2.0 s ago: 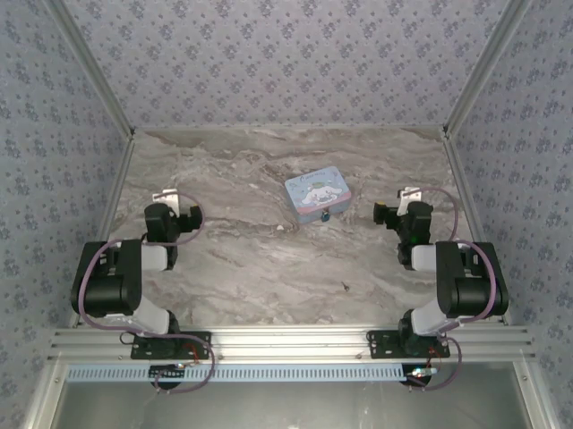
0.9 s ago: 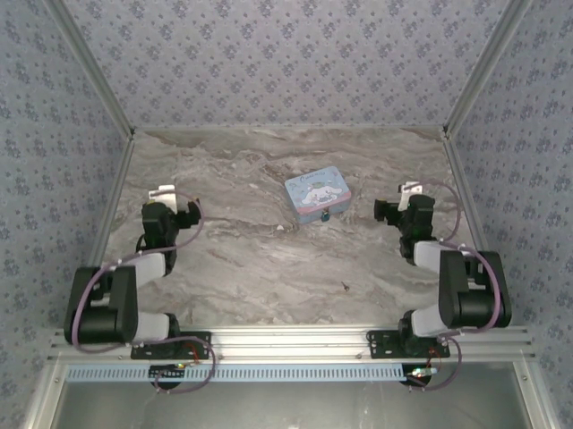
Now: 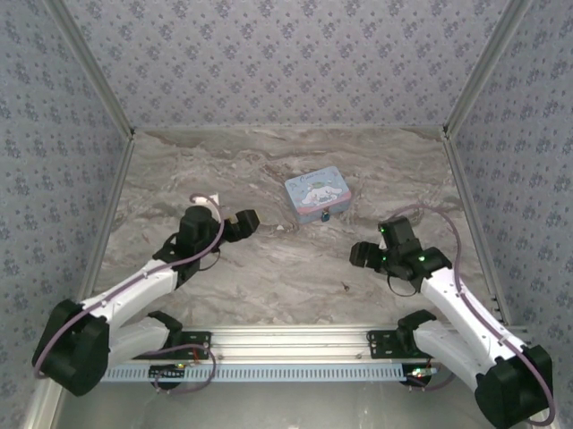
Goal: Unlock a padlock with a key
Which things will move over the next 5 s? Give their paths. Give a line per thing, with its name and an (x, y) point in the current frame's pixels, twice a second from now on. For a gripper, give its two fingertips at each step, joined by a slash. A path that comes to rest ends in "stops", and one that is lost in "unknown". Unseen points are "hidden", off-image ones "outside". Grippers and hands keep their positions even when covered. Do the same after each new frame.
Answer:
small metal key: (346, 286) hidden hidden hidden hidden hidden hidden hidden (307, 214) (304, 211) (301, 209)
robot's left gripper: (234, 218)/(256, 212) (250, 217)/(273, 211) (251, 214)/(274, 209) (250, 215)/(273, 210) (248, 214)/(271, 209) (242, 211)/(266, 207) (261, 205)/(275, 202) (291, 207)/(300, 205) (299, 208)/(307, 206) (303, 207)/(306, 206) (300, 204)/(300, 204)
robot's right gripper: (355, 254)/(379, 260) (343, 284)/(363, 288) (345, 288)/(357, 290) (344, 287)/(352, 288) (348, 287)/(348, 287) (336, 276)/(337, 276) (320, 234)/(321, 234) (315, 216)/(315, 217) (309, 214)/(310, 214) (305, 214)/(305, 214) (308, 205)/(315, 208)

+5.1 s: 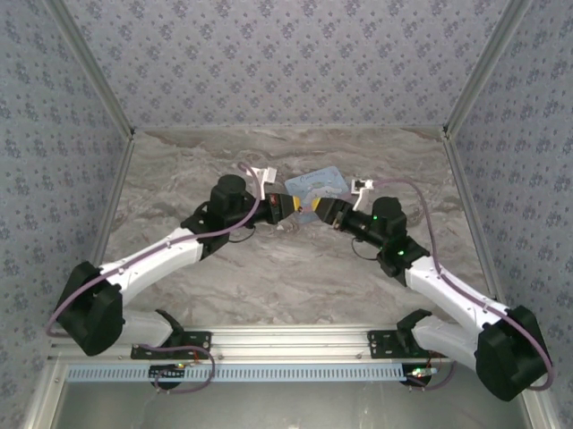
small metal key: (300, 208) (297, 199) (298, 201) (298, 201) (301, 202) (320, 202) (342, 210) (355, 214) stops
robot's left gripper: (299, 200)/(299, 200) (297, 192)/(297, 192) (298, 194)/(298, 194) (298, 195)/(298, 195) (296, 195)/(298, 197) (272, 181)/(291, 186) (284, 206)/(309, 204) (289, 213)/(314, 207) (276, 216)/(300, 209) (267, 218)/(292, 211) (275, 215)/(300, 209)
robot's right gripper: (313, 200)/(321, 203) (304, 201)/(309, 196) (296, 205)/(299, 201) (297, 206)/(298, 204) (298, 207)/(299, 207) (327, 205)/(328, 205) (357, 218)/(357, 218) stops

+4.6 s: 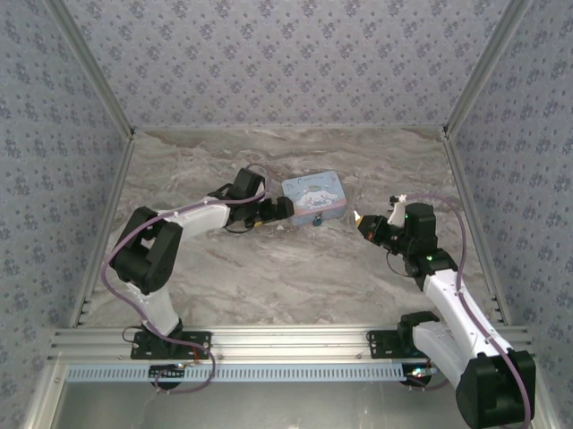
blue cartoon tin box: (314, 198) (314, 199) (313, 199) (300, 204) (292, 206) (287, 206) (287, 206) (288, 206) (290, 204) stops
small teal padlock: (318, 220) (317, 220) (317, 221) (299, 227) (289, 229) (284, 230) (284, 230) (284, 230) hidden hidden hidden
small metal key: (355, 214) (353, 215) (351, 216) (347, 218) (329, 215) (310, 210) (302, 204) (302, 207) stops
robot's left gripper: (267, 217)/(292, 210) (278, 212)/(302, 207) (276, 215)/(300, 210) (254, 222)/(277, 215) (236, 223)/(259, 216) (249, 228)/(269, 232) (262, 235)/(280, 240) (269, 234)/(284, 239) (274, 224)/(287, 229) (277, 222)/(287, 227) (281, 223)/(290, 227)
robot's right gripper: (358, 220)/(359, 220) (355, 222)/(356, 222) (355, 222)/(355, 223) (351, 225)/(351, 225) (336, 224)/(336, 224) (312, 213)/(313, 213) (305, 207)/(305, 207) (304, 210)/(305, 210) stops

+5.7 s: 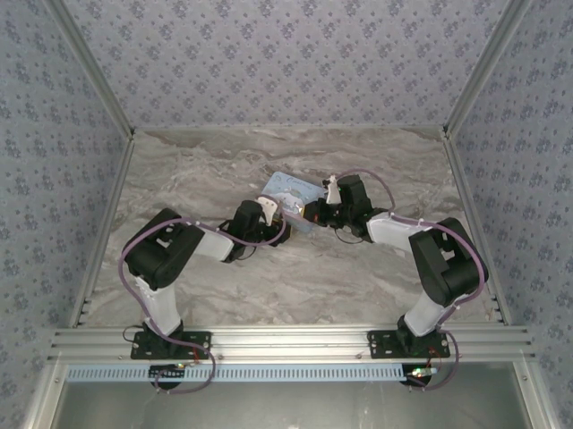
small metal key: (299, 208) (299, 210) (310, 216) (319, 240) (318, 243) (316, 240) (315, 237) (314, 233) (313, 232) stops
robot's left gripper: (283, 223)/(292, 226) (284, 223)/(290, 225) (284, 226)/(289, 227) (294, 233)/(298, 232) (302, 229)/(306, 227) stops
robot's right gripper: (301, 212)/(302, 212) (301, 212)/(301, 212) (311, 214)/(312, 214) (322, 242)/(323, 242) (319, 248)/(320, 248) (317, 241)/(317, 241) (316, 239)/(316, 238) (314, 237)/(314, 237) (313, 234)/(313, 234) (312, 234)/(313, 233) (313, 230)/(314, 229)

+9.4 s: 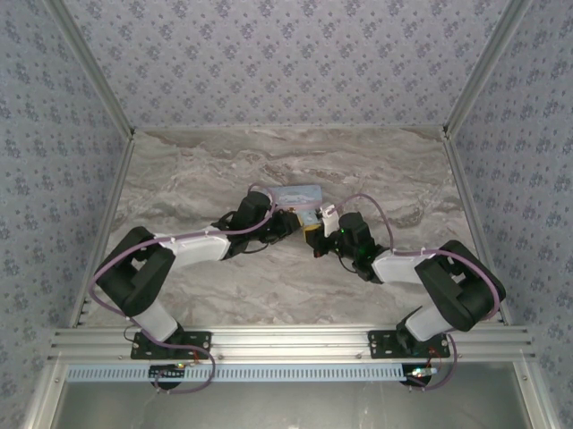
blue cartoon tin box: (294, 207) (298, 207) (301, 207) stops
small teal padlock: (299, 219) hidden hidden hidden (303, 233) (302, 234) (301, 235) (302, 236) hidden hidden hidden
small metal key: (304, 225) (308, 230) (310, 233) (309, 235) (309, 238) (310, 238) hidden hidden hidden hidden hidden
robot's left gripper: (299, 226)/(303, 223) (305, 231)/(310, 228) (304, 236)/(313, 230) (288, 236)/(302, 227) (277, 243)/(288, 233) (287, 245)/(295, 236) (295, 238)/(301, 231) (299, 237)/(304, 231) (302, 239)/(306, 233) stops
robot's right gripper: (303, 229)/(304, 229) (310, 235)/(310, 234) (310, 237)/(310, 236) (309, 237)/(310, 237) (311, 238)/(311, 238) (308, 241)/(308, 241) (306, 242)/(306, 243) (305, 243)/(306, 243) (304, 242)/(305, 242) (304, 241)/(305, 242) (303, 239)/(311, 240)

